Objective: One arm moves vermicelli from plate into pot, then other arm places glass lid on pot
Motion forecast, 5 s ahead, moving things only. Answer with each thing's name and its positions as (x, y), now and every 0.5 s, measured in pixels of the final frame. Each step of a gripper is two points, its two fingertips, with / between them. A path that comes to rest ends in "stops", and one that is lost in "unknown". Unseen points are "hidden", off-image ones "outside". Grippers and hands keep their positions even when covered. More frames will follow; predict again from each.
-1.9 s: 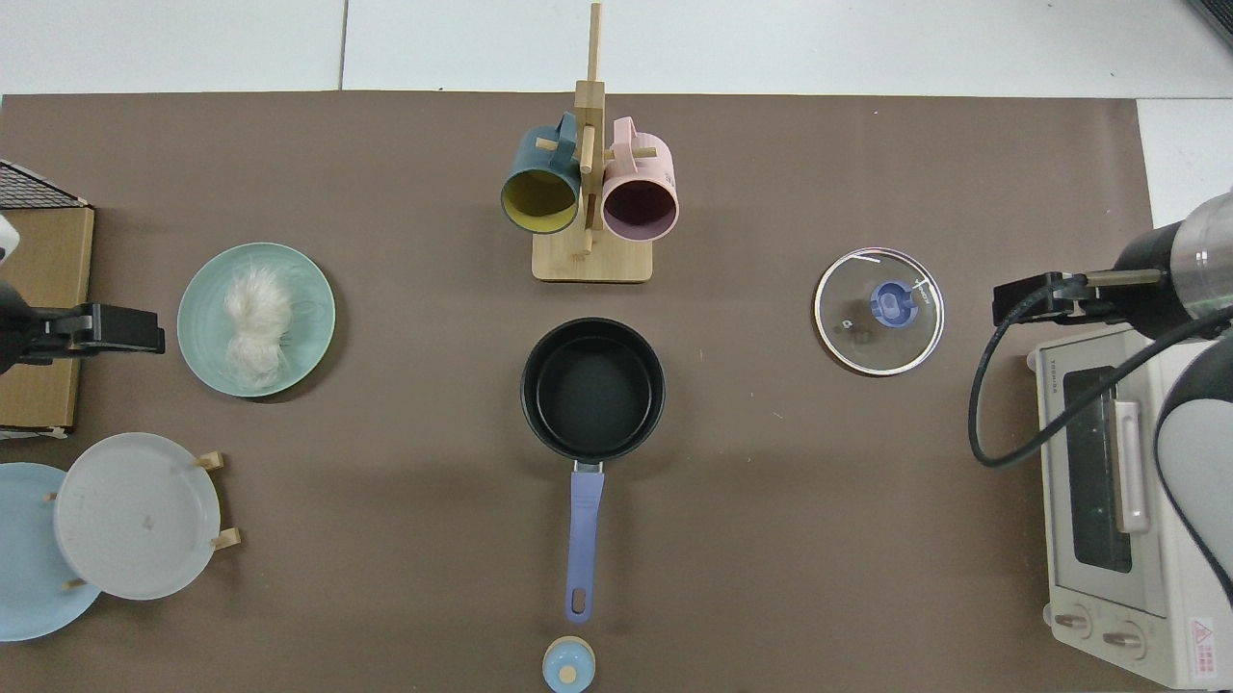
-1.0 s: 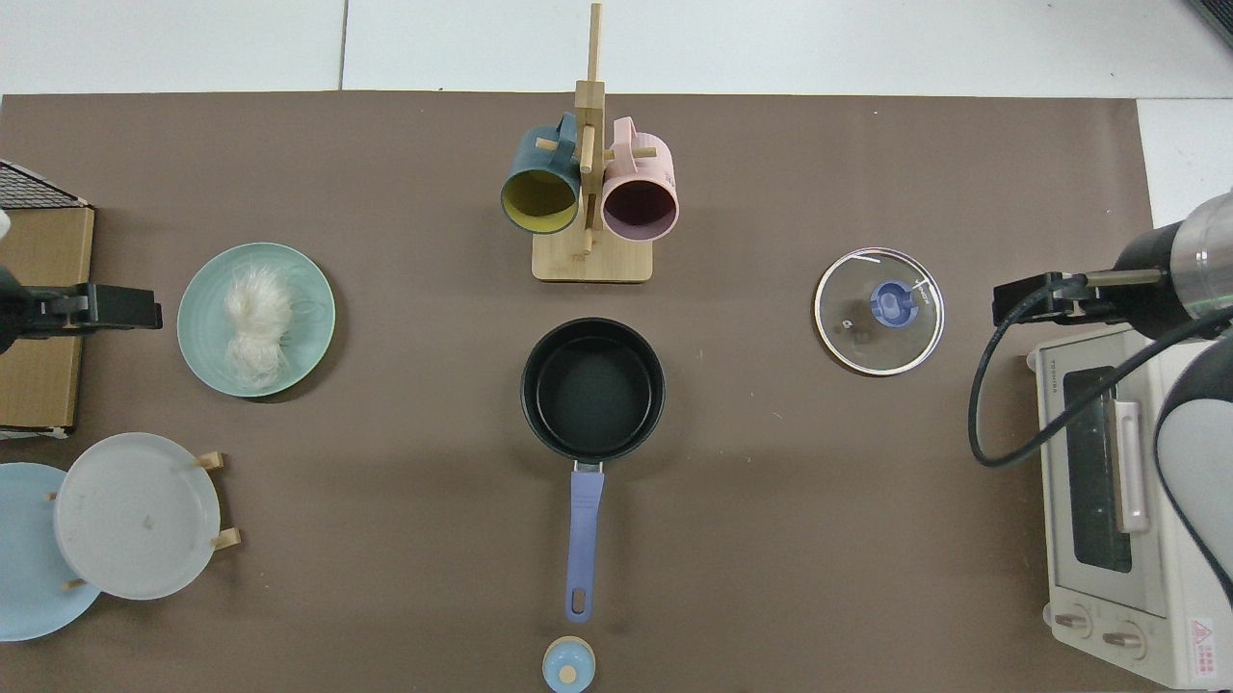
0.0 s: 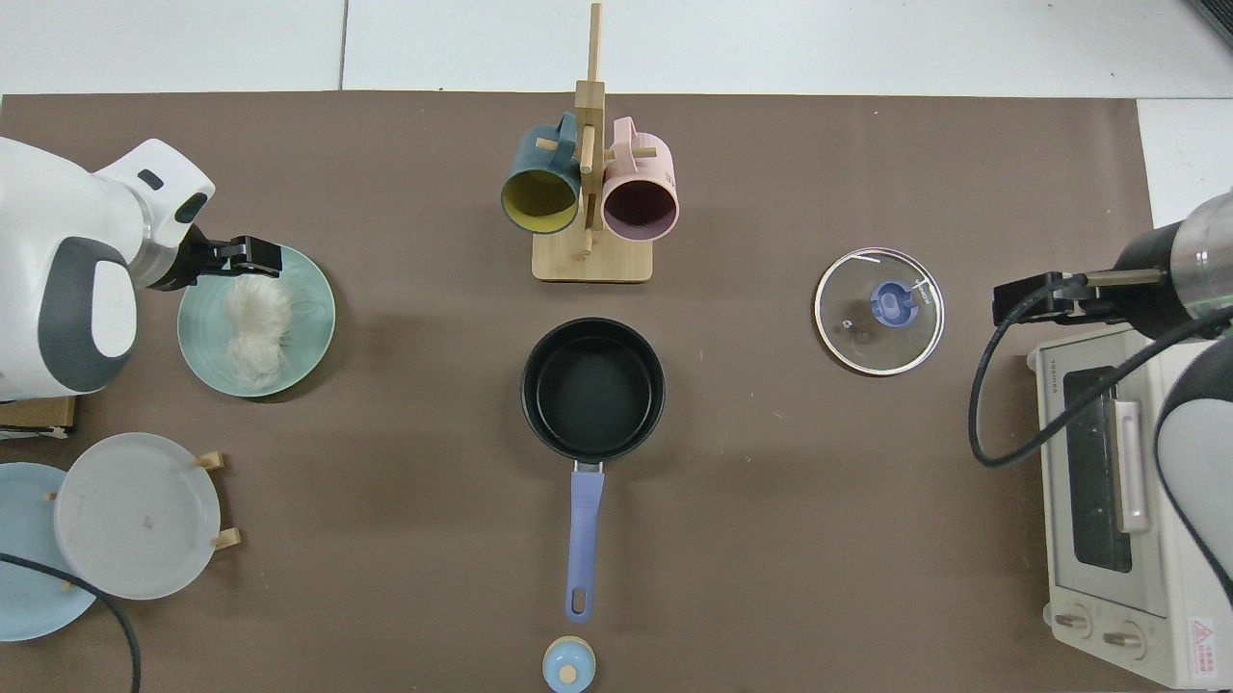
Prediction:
white vermicelli bundle: (256, 323) (256, 323) (256, 323) (256, 323) (258, 326) (252, 330) (354, 349) (520, 387) (590, 410) (601, 413) (605, 400)
left gripper: (277, 273)/(281, 260) (297, 299)/(302, 284) (282, 295)/(288, 281) (286, 295)/(292, 281) (282, 298)/(288, 287) (270, 290)/(278, 282) (368, 290)/(377, 281) (536, 324)/(547, 316) (607, 356)/(619, 351) (621, 370)/(632, 363) (616, 359)/(634, 349)
right gripper: (996, 300)/(996, 320) (1010, 307)/(1012, 326) (1025, 304)/(1028, 323) (979, 270)/(984, 291) (902, 236)/(910, 258) (868, 249)/(877, 272) (878, 275)/(889, 300) (884, 285)/(897, 312) stops

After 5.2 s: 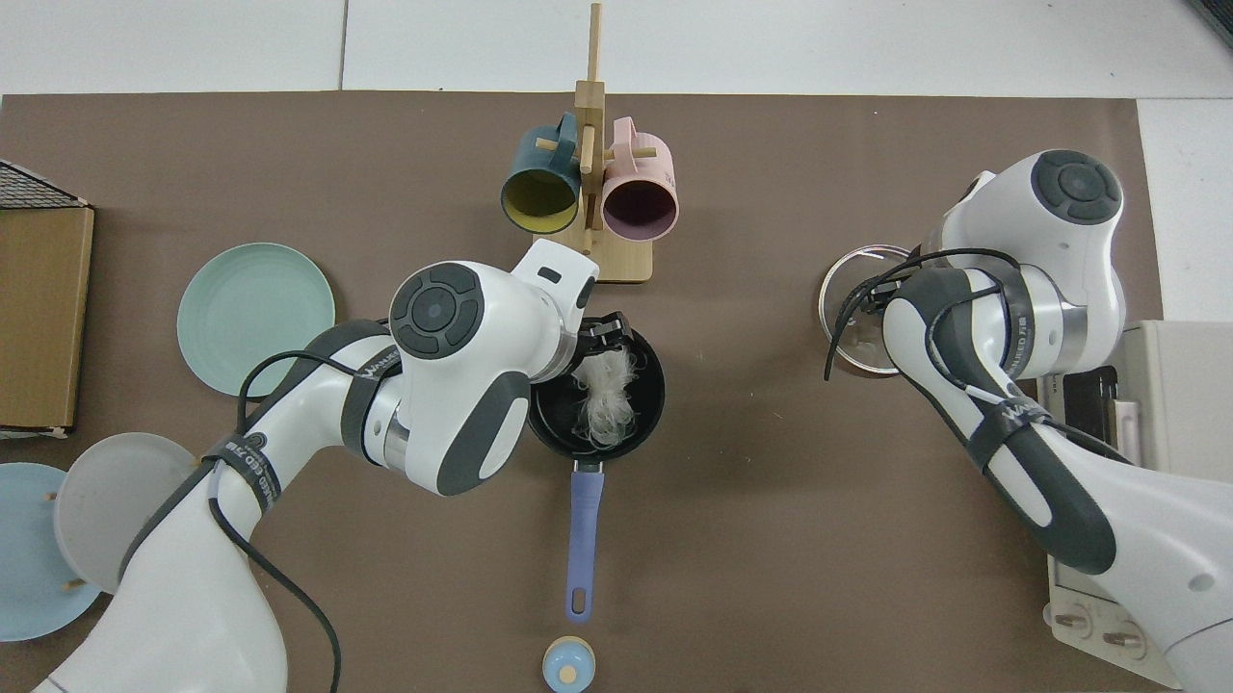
glass lid with blue knob: (882, 310) (896, 289) (768, 327) (642, 390) (621, 393) (597, 393) stops
left gripper: (611, 350)/(632, 339) (528, 283)/(542, 262) (315, 314)/(319, 289) (176, 339)/(176, 319) (183, 352)/(183, 333) (187, 348)/(187, 329) (183, 347)/(183, 327) (181, 335)/(181, 316) (177, 323)/(177, 304) stops
right gripper: (892, 291)/(900, 310) (901, 276)/(909, 297) (772, 319)/(776, 340) (642, 379)/(642, 400) (621, 381)/(621, 402) (597, 379)/(597, 400) (593, 377)/(593, 398) (592, 375)/(592, 397) (591, 371)/(591, 400) (591, 368)/(591, 402) (596, 347)/(596, 382)

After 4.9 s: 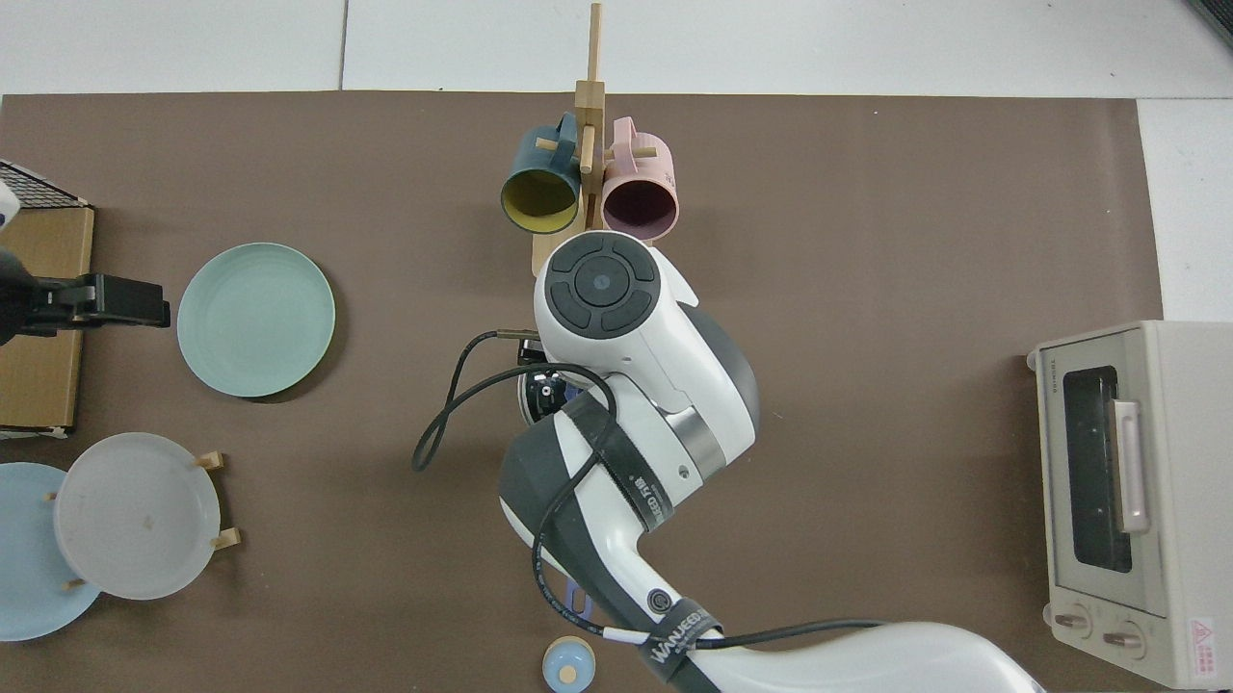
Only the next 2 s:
right gripper: (591, 356)/(591, 391) (620, 305)/(620, 340) (814, 235)/(818, 263) (964, 220)/(968, 245) (987, 274)/(990, 298)

